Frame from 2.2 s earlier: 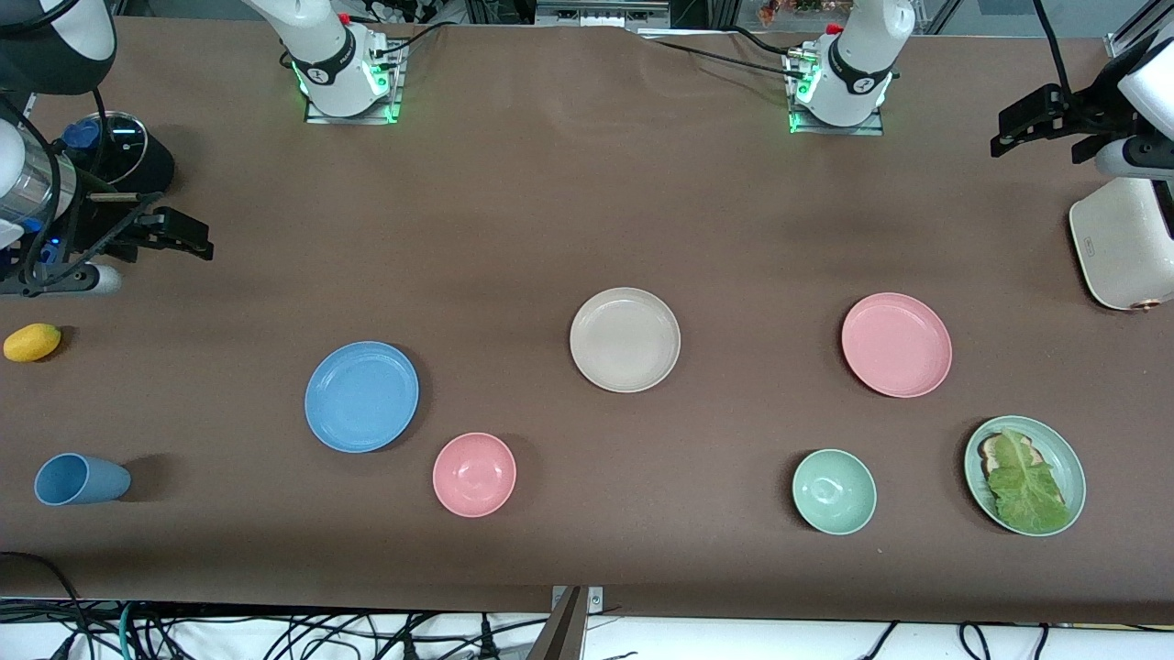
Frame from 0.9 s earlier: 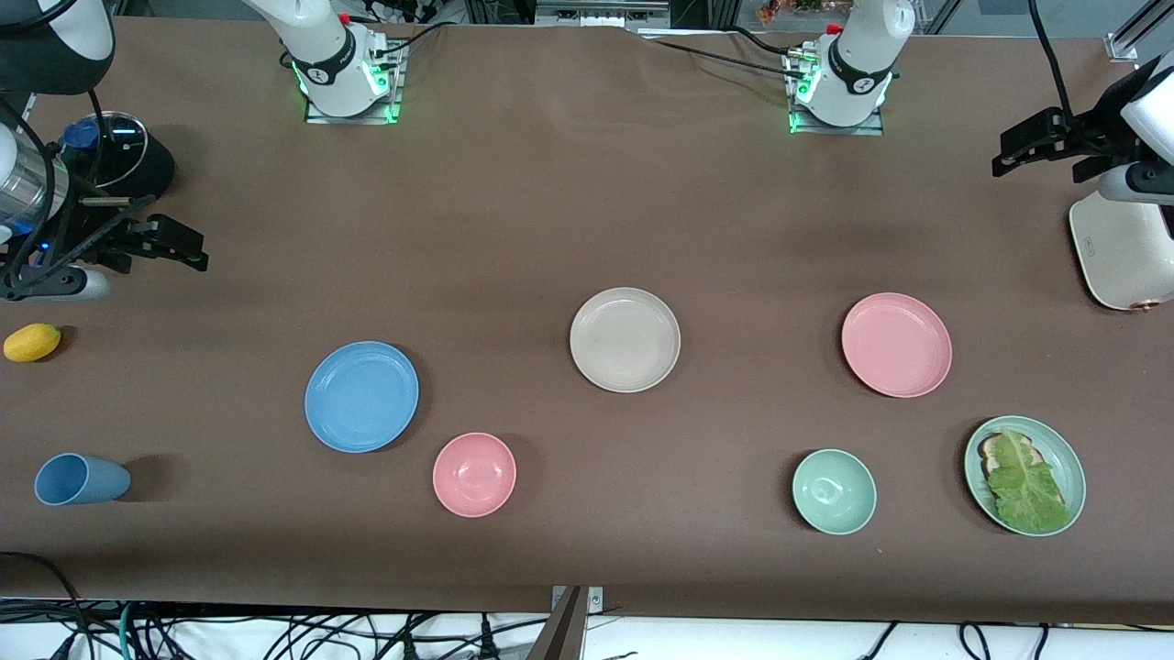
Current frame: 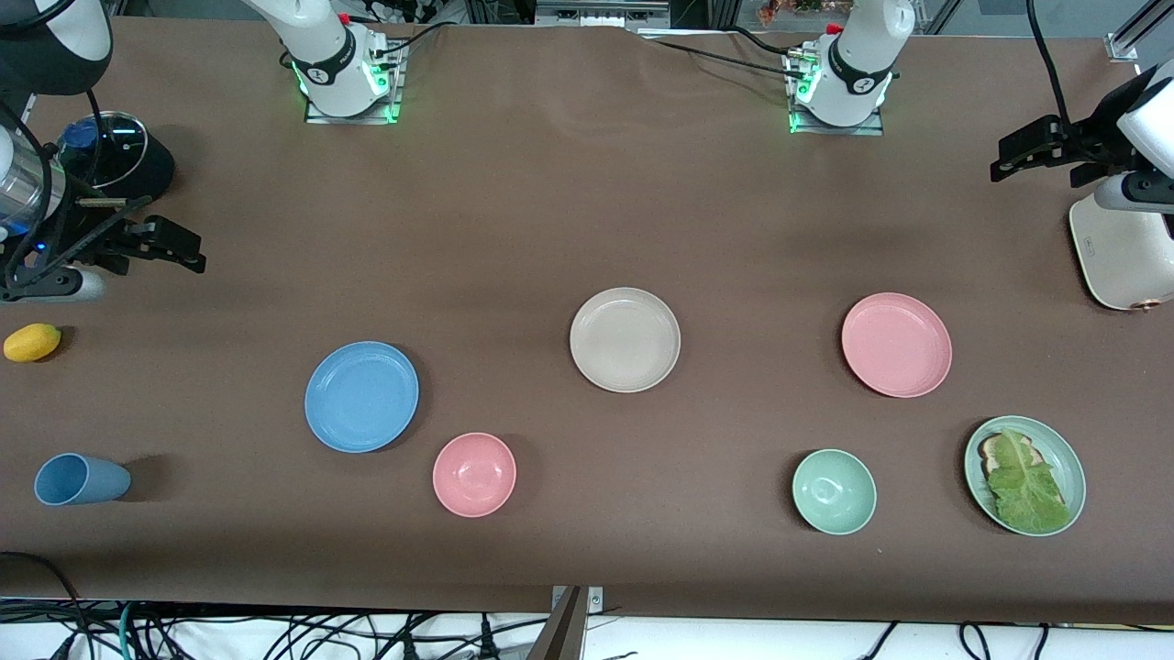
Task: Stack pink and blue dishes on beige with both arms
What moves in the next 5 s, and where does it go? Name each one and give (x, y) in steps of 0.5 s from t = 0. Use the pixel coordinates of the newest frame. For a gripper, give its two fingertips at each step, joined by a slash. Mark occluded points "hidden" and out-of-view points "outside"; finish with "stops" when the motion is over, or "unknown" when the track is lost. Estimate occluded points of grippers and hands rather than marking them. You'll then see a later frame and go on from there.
robot's left gripper: (994, 173)/(1068, 179) (994, 173)/(1068, 179) (996, 183)/(1068, 187) (967, 225)/(1032, 227) (916, 288)/(972, 290) (921, 309)/(969, 310) (948, 327)/(986, 332) (950, 340)/(985, 347) (942, 349)/(976, 360) (936, 350)/(969, 363) (928, 345)/(961, 357)
robot's right gripper: (129, 269)/(199, 267) (127, 269)/(197, 267) (126, 269)/(197, 267) (125, 269)/(195, 268) (115, 271)/(185, 271) (117, 274)/(187, 274) (117, 275)/(187, 275) (129, 285)/(198, 285) (148, 310)/(215, 307) (188, 360)/(250, 356) (234, 397)/(291, 393)

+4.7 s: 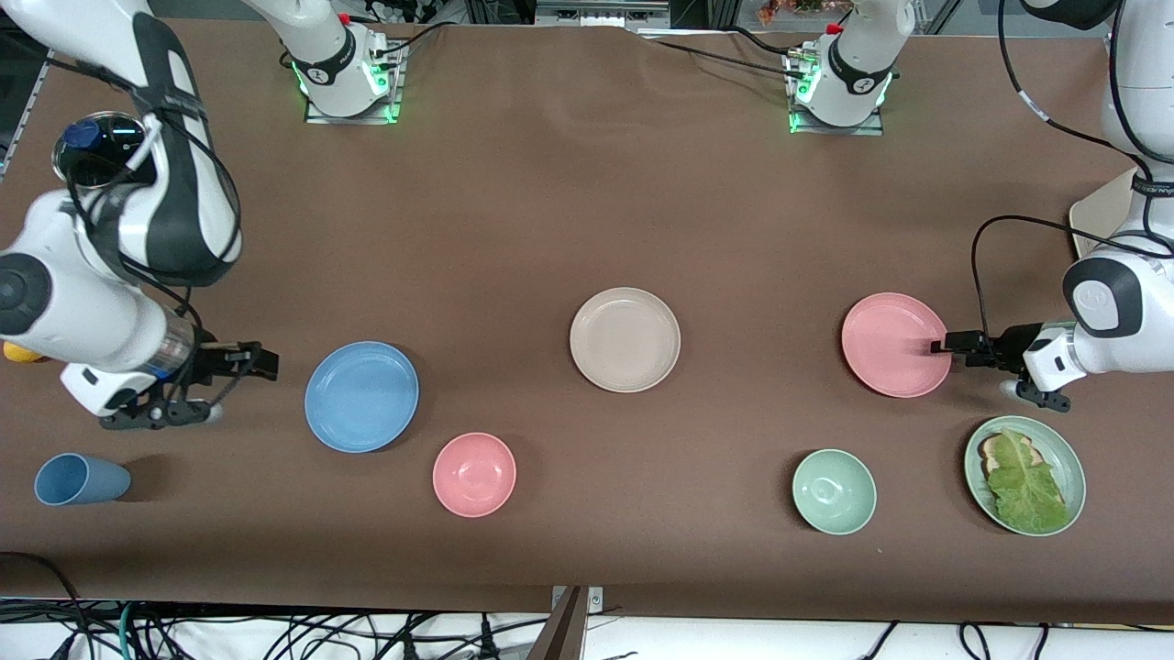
pink plate: (897, 345) (896, 344) (894, 342) (892, 338) (850, 349) (768, 372) (684, 366) (642, 360) (626, 346) stops
robot's left gripper: (933, 348)/(965, 361) (925, 343)/(956, 354) (930, 344)/(939, 347) (936, 342)/(938, 343) (896, 352)/(898, 352) (810, 366)/(812, 366) (725, 360)/(727, 361) (689, 356)/(691, 356) (665, 342)/(668, 342) stops
robot's right gripper: (213, 380)/(272, 376) (247, 401)/(301, 397) (263, 404)/(315, 400) (279, 400)/(326, 396) (291, 397)/(322, 395) (302, 397)/(315, 396) (307, 398)/(310, 397) (302, 400)/(305, 400) (292, 400)/(294, 400) (287, 393)/(290, 393) (278, 384)/(281, 384)

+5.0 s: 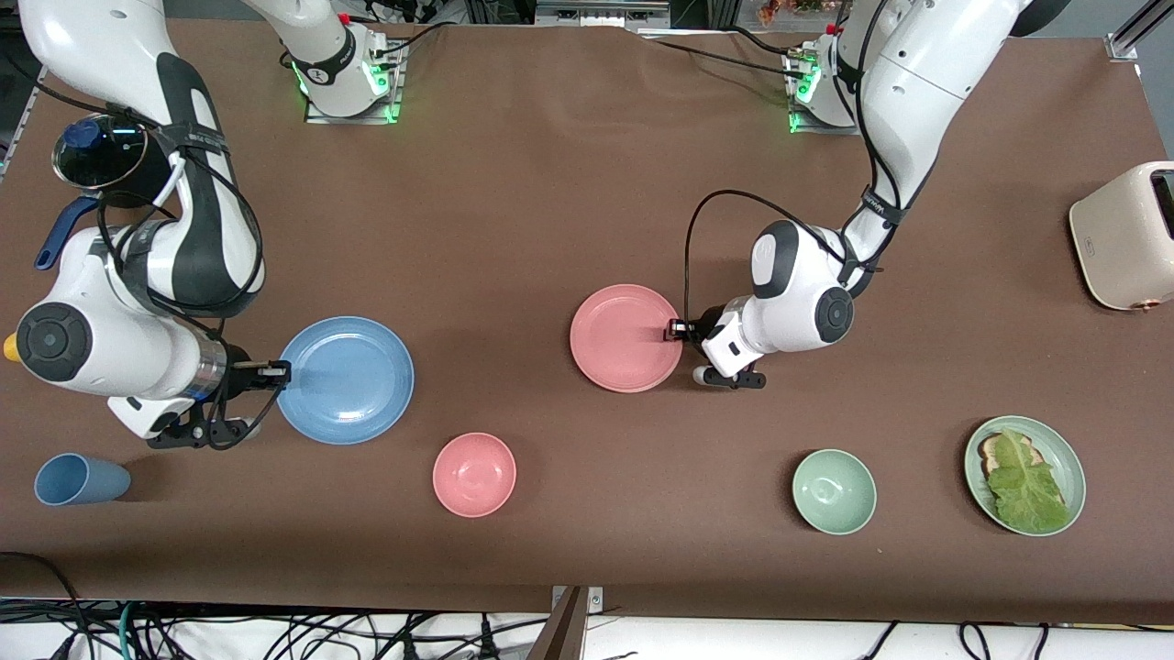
blue plate: (345, 379) (357, 379) (384, 376) (427, 372) (500, 357) (586, 346) (639, 332) (645, 327) (649, 331) stops
robot's left gripper: (664, 335)/(675, 336) (659, 337)/(692, 339) (659, 336)/(699, 338) (681, 337)/(722, 337) (750, 329)/(797, 334) (852, 323)/(901, 334) (933, 307)/(988, 322) (977, 272)/(1042, 290) (1032, 227)/(1113, 245) (1026, 215)/(1100, 229) (1009, 213)/(1085, 218)
robot's right gripper: (278, 384)/(281, 384) (287, 384)/(290, 384) (314, 378)/(317, 378) (362, 367)/(365, 368) (437, 342)/(440, 343) (528, 325)/(531, 326) (589, 305)/(592, 306) (596, 302)/(598, 303) (597, 306)/(602, 308) (559, 317)/(596, 333) (462, 342)/(515, 357)

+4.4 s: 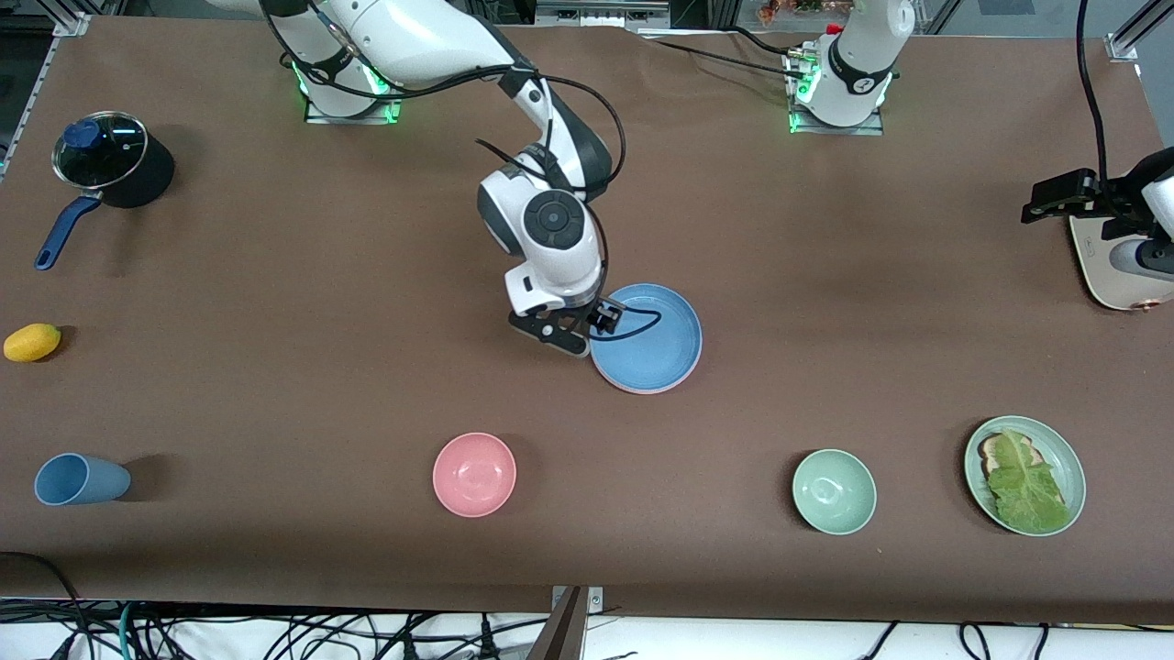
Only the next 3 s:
robot's right gripper: (568, 314)/(600, 328) (482, 340)/(534, 355) (346, 341)/(407, 346) (205, 293)/(272, 292) (154, 210)/(228, 206) (152, 205)/(226, 201) unknown

